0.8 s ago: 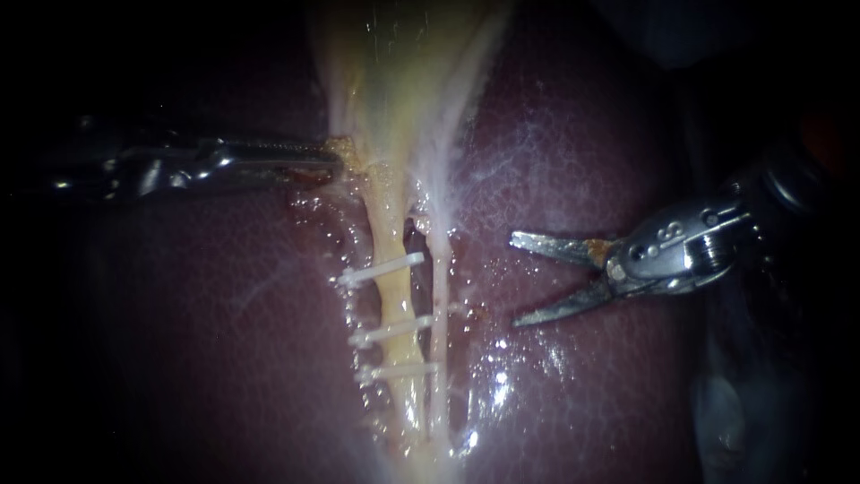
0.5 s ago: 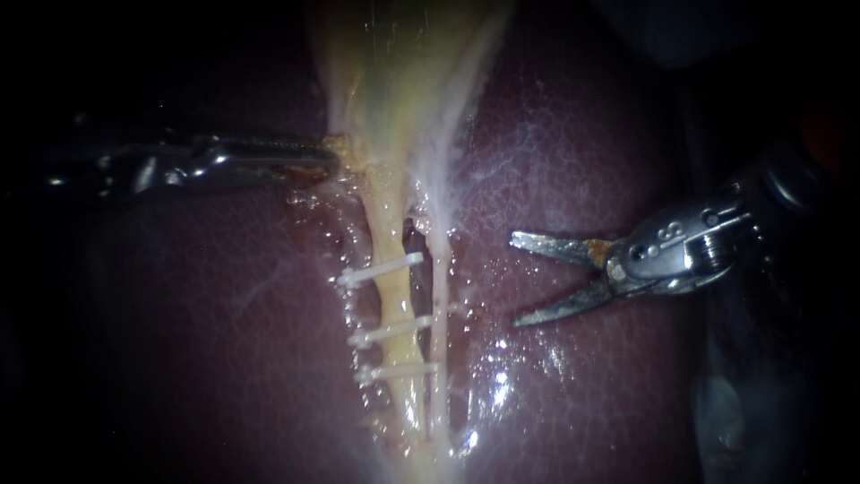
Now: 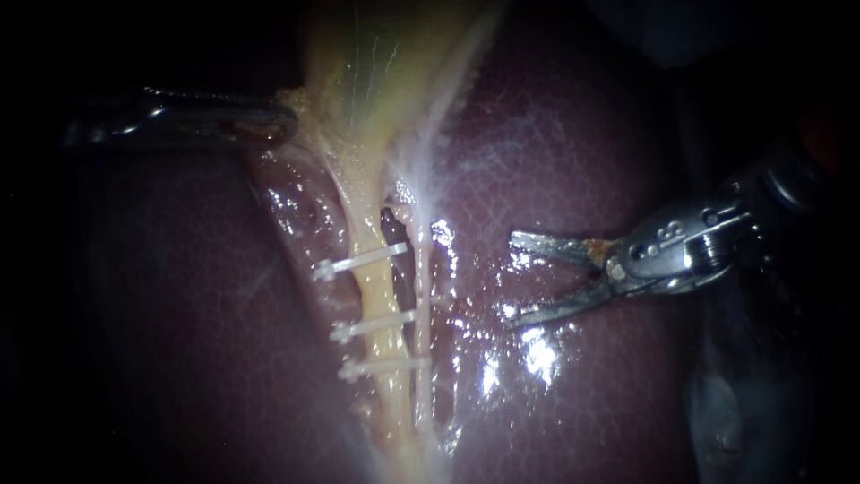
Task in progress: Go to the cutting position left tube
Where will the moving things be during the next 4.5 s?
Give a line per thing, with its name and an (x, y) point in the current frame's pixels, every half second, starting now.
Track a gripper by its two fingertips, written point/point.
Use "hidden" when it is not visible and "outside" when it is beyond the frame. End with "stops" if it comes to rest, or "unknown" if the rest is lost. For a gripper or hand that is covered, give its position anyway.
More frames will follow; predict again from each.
yellow tube with white clips: (380, 307) (380, 308) (382, 309) (383, 310) (383, 311) (383, 311) (383, 311) (372, 312) (364, 314) (356, 313)
left gripper: (296, 113)/(292, 132) (297, 118)/(293, 137) (302, 123)/(297, 141) (307, 127)/(302, 144) stops
right gripper: (511, 238)/(512, 323) (470, 255)/(470, 337) (446, 265)/(451, 336) (423, 274)/(431, 334) (413, 275)/(417, 327) (404, 277)/(400, 322) (390, 284)/(379, 320) (355, 292)/(347, 333) (316, 297)/(325, 344) (282, 295)/(309, 350)

